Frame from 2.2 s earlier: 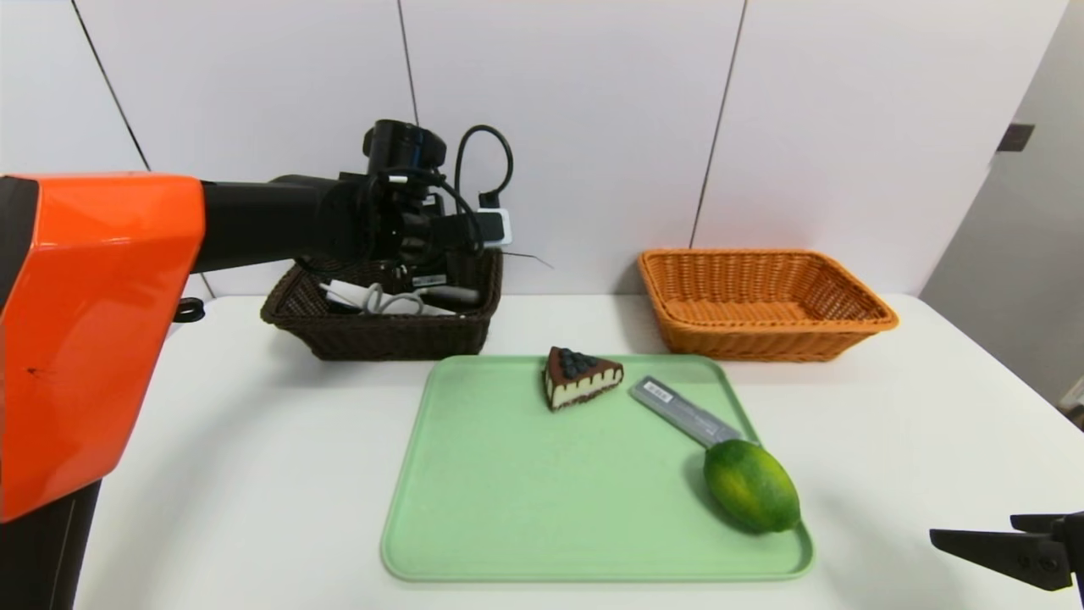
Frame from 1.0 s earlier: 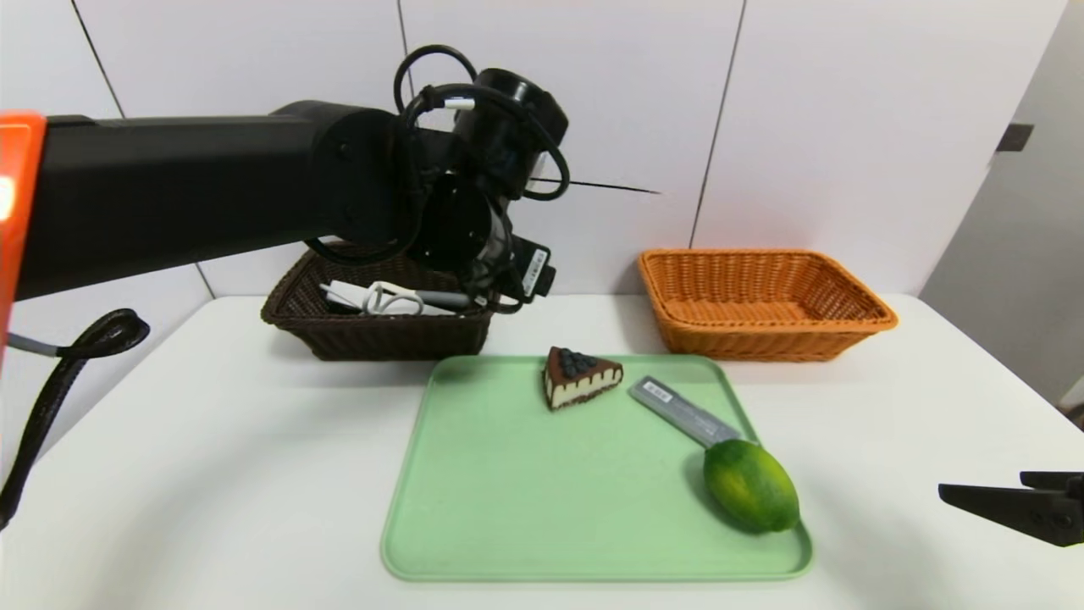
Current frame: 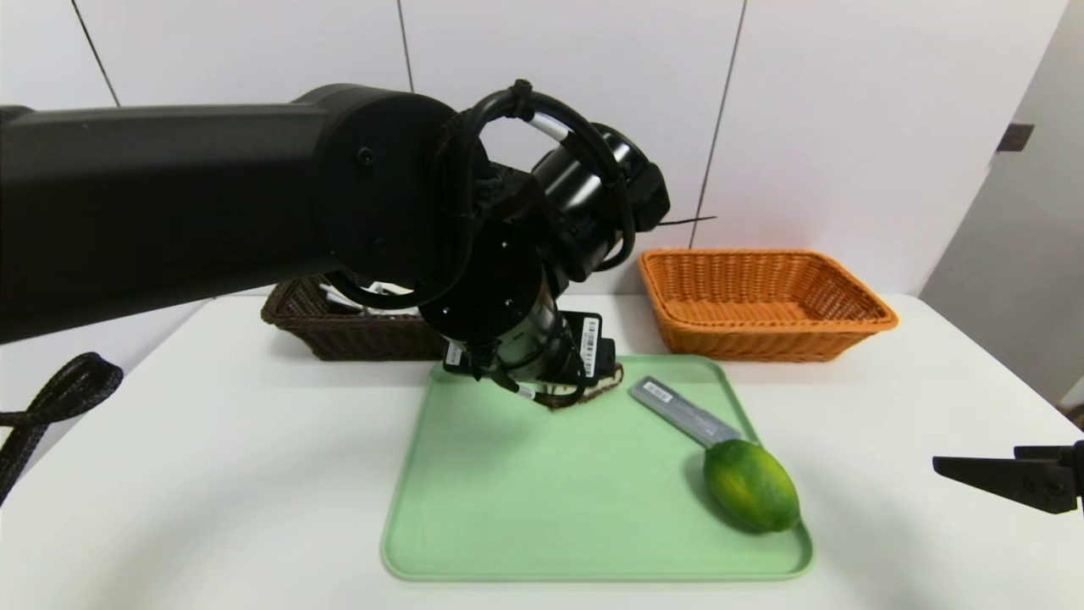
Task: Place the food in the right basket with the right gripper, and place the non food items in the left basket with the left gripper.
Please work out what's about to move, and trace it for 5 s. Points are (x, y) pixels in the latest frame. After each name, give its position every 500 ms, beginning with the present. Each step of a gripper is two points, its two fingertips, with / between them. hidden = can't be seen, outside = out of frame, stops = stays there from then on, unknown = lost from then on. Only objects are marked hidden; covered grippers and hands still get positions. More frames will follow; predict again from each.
green mango: (750, 486) (750, 486) (750, 486) (750, 486) (750, 486) (750, 486) (750, 486) (752, 479) (759, 441) (765, 392) (755, 261)
robot's left gripper: (491, 353)/(593, 364) (448, 363)/(559, 371) (340, 364)/(468, 378) (295, 381)/(430, 398) (295, 379)/(431, 397) (304, 378)/(437, 397) stops
robot's right gripper: (957, 477)/(1037, 463) (944, 396)/(1022, 388) (918, 325)/(991, 318) (828, 341)/(886, 324) (762, 414)/(809, 375) (753, 473)/(796, 410) (740, 518)/(780, 450) (726, 520)/(768, 454) (735, 508)/(760, 469) (744, 419)/(773, 387) (730, 274)/(771, 256)

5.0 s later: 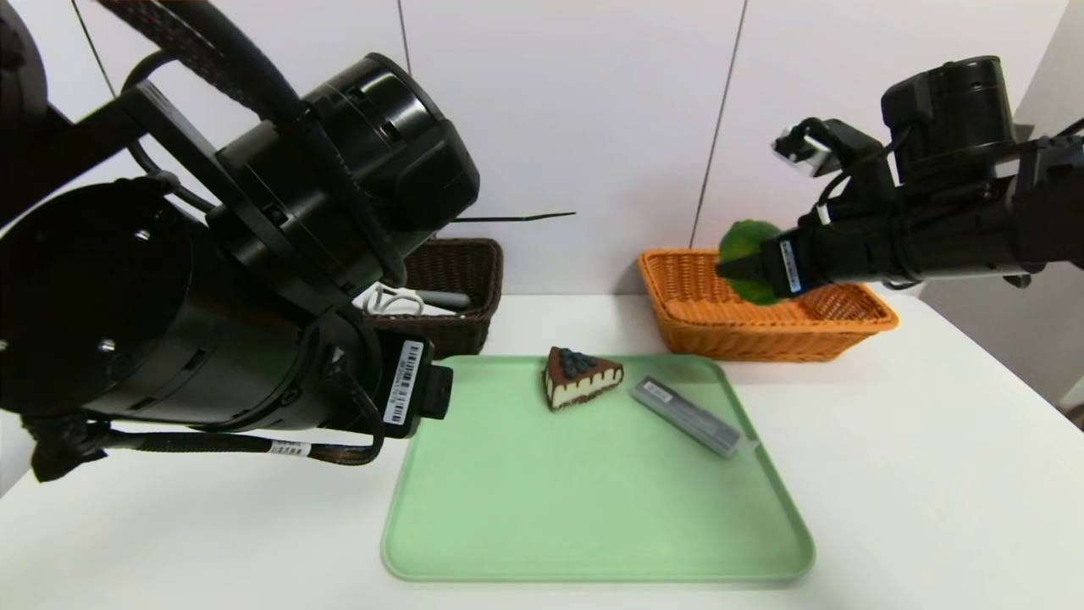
green mango: (755, 261) (738, 243) (727, 266) (708, 287) (703, 297) (701, 302) (701, 302) hidden hidden hidden hidden
robot's left gripper: (306, 378)/(439, 397) (306, 378)/(438, 396) (304, 378)/(438, 396) (305, 378)/(438, 395) (302, 376)/(436, 393) (295, 373)/(431, 389) (287, 376)/(424, 392) (280, 377)/(419, 393) (277, 384)/(415, 401) stops
robot's right gripper: (730, 274)/(771, 256) (720, 244)/(763, 231) (710, 271)/(748, 260) (703, 285)/(751, 271) (704, 270)/(763, 253) (679, 216)/(747, 194) (606, 276)/(663, 246) (578, 350)/(627, 309) (563, 381)/(610, 342) (557, 388)/(605, 350) (552, 404)/(599, 366)

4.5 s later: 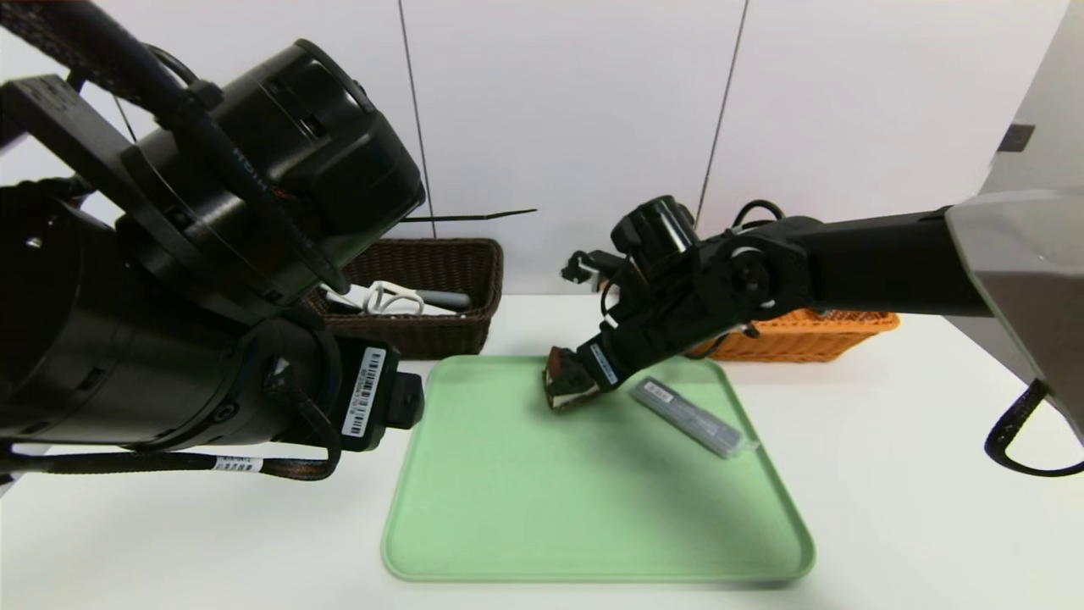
chocolate cake slice: (578, 380) (574, 378) (571, 376) (572, 371) (642, 323) (712, 275) (756, 252) (761, 266) (766, 281) (755, 302) (755, 302)
robot's right gripper: (557, 389)/(604, 352) (552, 405)/(598, 367) (562, 400)/(588, 378) (576, 385)/(582, 381) (607, 341)/(613, 336) (719, 252)/(725, 248) (783, 262)/(790, 260) (789, 279)/(796, 277) (778, 289)/(784, 288) (762, 294)/(795, 288) (769, 273)/(820, 264)

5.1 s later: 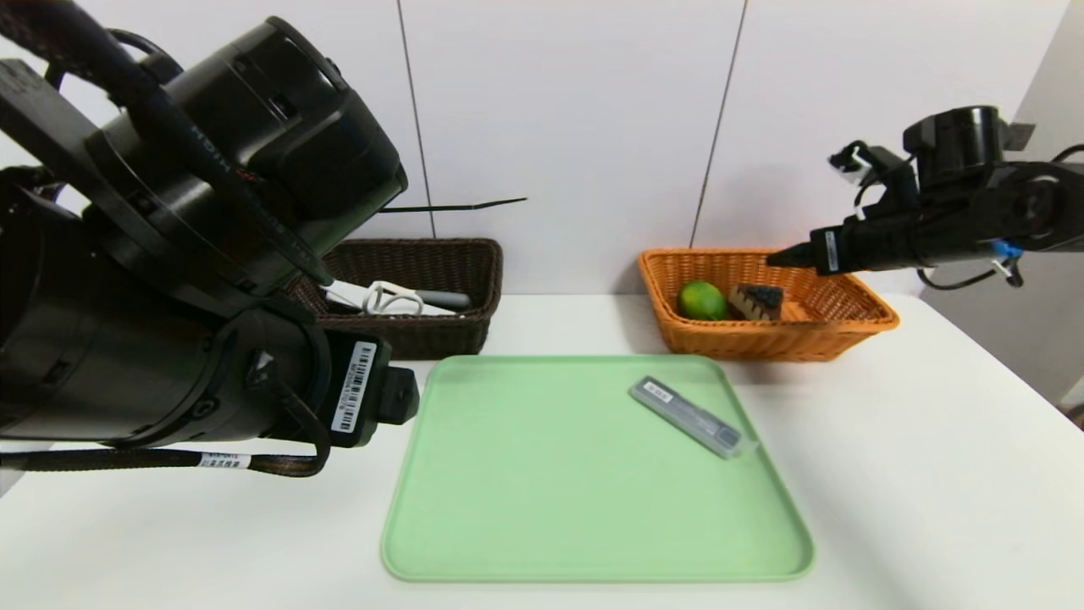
robot's left gripper: (268, 382)/(408, 399) (309, 357)/(441, 377) (472, 287)/(577, 306) (567, 303)/(656, 328) (640, 325)/(719, 359) (661, 344)/(730, 393) (680, 373)/(726, 440) (679, 373)/(709, 440) (678, 374)/(707, 442) stops
robot's right gripper: (775, 266)/(828, 257) (841, 243)/(907, 241) (932, 293)/(1007, 290) (974, 324)/(1041, 314) (983, 324)/(1050, 313) (980, 325)/(1047, 314) (970, 346)/(1037, 334) (962, 372)/(1030, 359) (958, 386)/(1025, 371) (955, 395)/(1022, 380) (956, 400)/(1022, 383)

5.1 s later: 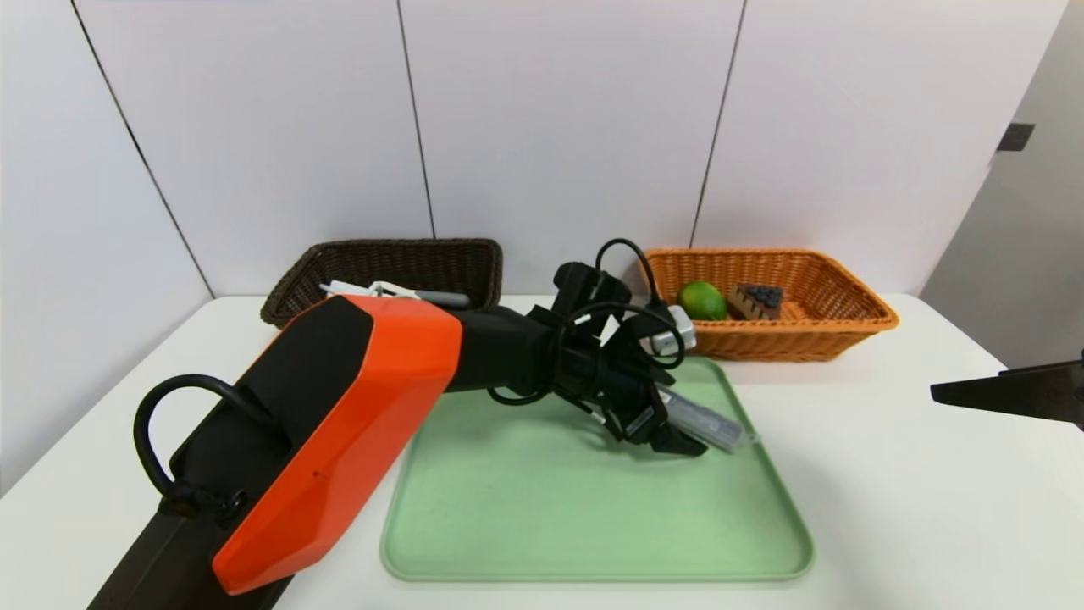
flat grey plastic case: (691, 415) (694, 414) (687, 412) (689, 399) (699, 366) (642, 330) (559, 296) (476, 261) (452, 265) (442, 278) (433, 291)
robot's left gripper: (674, 381)/(706, 443) (673, 383)/(706, 446) (680, 397)/(696, 428) (683, 389)/(694, 409) (682, 360)/(694, 381) (634, 258)/(649, 277) (478, 197)/(491, 209) (454, 242)/(467, 250) (455, 264)/(467, 271) (444, 264)/(457, 271) (435, 259)/(462, 274)

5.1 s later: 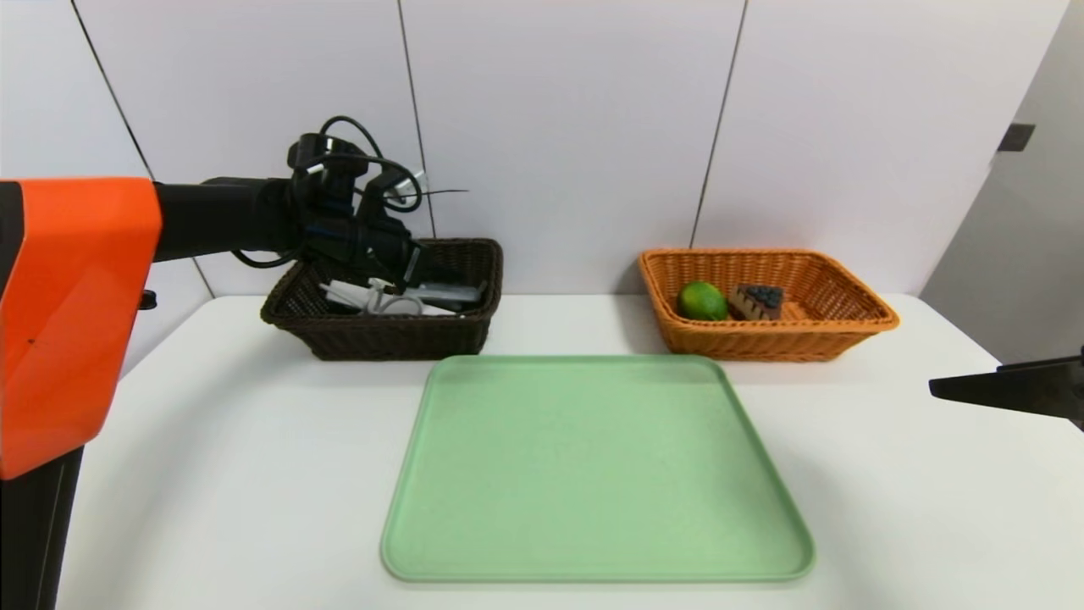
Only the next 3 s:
robot's left gripper: (433, 256)/(462, 271) (395, 191)/(441, 194) (232, 212)/(320, 205) outside/(114, 321) outside outside outside
robot's right gripper: (955, 394)/(1021, 378) (966, 369)/(1033, 351) (1044, 376)/outside outside outside stops

